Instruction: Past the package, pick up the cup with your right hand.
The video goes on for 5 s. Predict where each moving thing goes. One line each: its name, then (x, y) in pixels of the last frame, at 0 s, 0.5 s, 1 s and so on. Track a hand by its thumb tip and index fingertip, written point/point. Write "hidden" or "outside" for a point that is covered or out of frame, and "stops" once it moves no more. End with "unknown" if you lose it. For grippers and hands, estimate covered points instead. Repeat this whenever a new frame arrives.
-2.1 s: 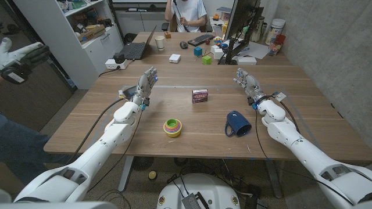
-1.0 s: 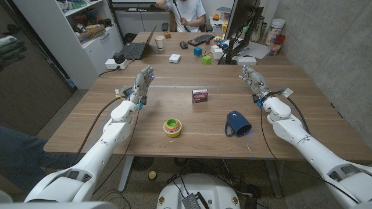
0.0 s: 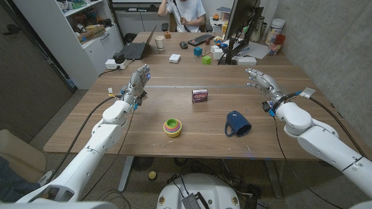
left robot hand: (149, 76)/(146, 64) (149, 74)/(146, 63) (150, 72)/(146, 62) (151, 70)/(148, 60) (154, 68)/(151, 57) (157, 64)/(155, 54) (158, 60)/(156, 50) stops
right robot hand: (247, 84)/(246, 70) (243, 85)/(248, 71) (238, 85)/(249, 72) (231, 90)/(246, 77) (229, 95)/(244, 80) (238, 90)/(255, 72) (235, 92)/(254, 73) (228, 95)/(248, 76) (224, 100)/(243, 79) (220, 105)/(241, 86) (220, 109)/(241, 92)

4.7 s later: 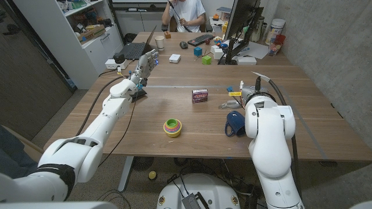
right robot hand: (219, 107)/(240, 89) (220, 110)/(242, 94) (222, 112)/(244, 98) (223, 115)/(246, 103) (221, 116)/(246, 105) (221, 115)/(245, 105) (220, 114)/(244, 105) (221, 114)/(245, 106) (222, 117)/(246, 109) (224, 120)/(247, 113) (227, 123)/(247, 116)

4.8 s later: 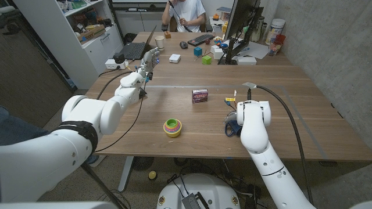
dark blue mug: (238, 124) (239, 124) (239, 124) (240, 125) (239, 124) (238, 124) (237, 124) (238, 118) (241, 109) (244, 100) (246, 96)
right robot hand: (226, 122)/(247, 116) (228, 125)/(247, 117) (231, 127)/(247, 118) (233, 130)/(247, 119) (232, 130)/(247, 119) (231, 131)/(246, 119) (231, 131)/(246, 119) (232, 124)/(247, 113) (234, 117)/(250, 104) (237, 109)/(253, 95) (238, 105)/(255, 91)

